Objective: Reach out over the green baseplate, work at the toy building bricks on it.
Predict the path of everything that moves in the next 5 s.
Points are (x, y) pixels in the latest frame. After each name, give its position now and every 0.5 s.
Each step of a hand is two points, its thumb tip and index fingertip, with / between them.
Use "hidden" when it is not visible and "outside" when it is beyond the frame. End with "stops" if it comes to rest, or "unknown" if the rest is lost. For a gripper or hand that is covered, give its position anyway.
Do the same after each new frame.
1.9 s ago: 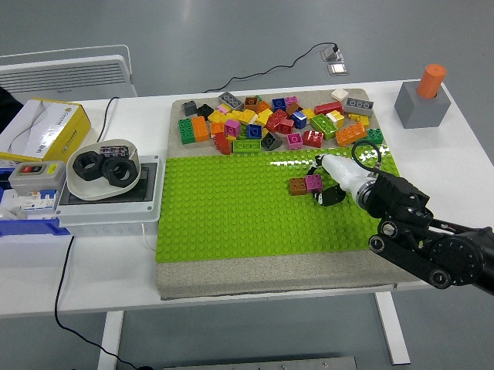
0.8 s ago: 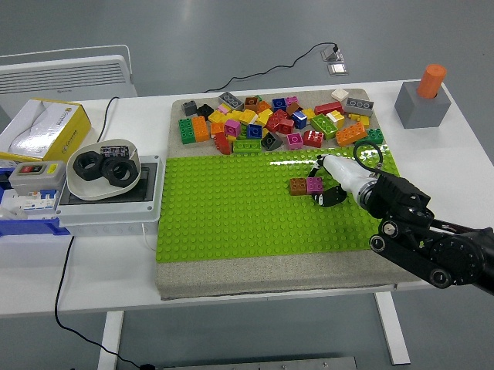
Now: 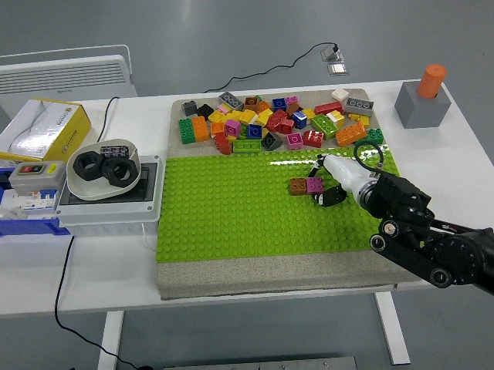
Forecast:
white and black robot hand: (313, 195)/(309, 177) (313, 195)/(309, 177) (313, 195)/(309, 177) (311, 195)/(308, 177) (307, 189)/(306, 169) (302, 183)/(314, 165) (295, 184)/(316, 175) (290, 184)/(312, 173) (289, 185)/(310, 170) (293, 189)/(312, 176) (293, 193)/(312, 181)

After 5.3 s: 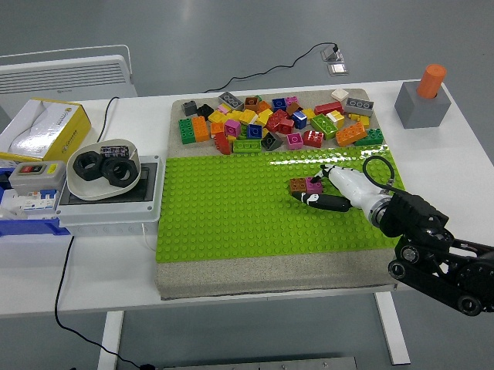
white and black robot hand: (292, 193)/(311, 182) (294, 193)/(312, 182) (293, 193)/(311, 182) (292, 192)/(310, 182) (302, 169)/(318, 163) (328, 130)/(342, 113) (348, 131)/(360, 87) (374, 158)/(389, 110) (400, 189)/(398, 149) (402, 202)/(393, 156) (401, 211)/(392, 174)

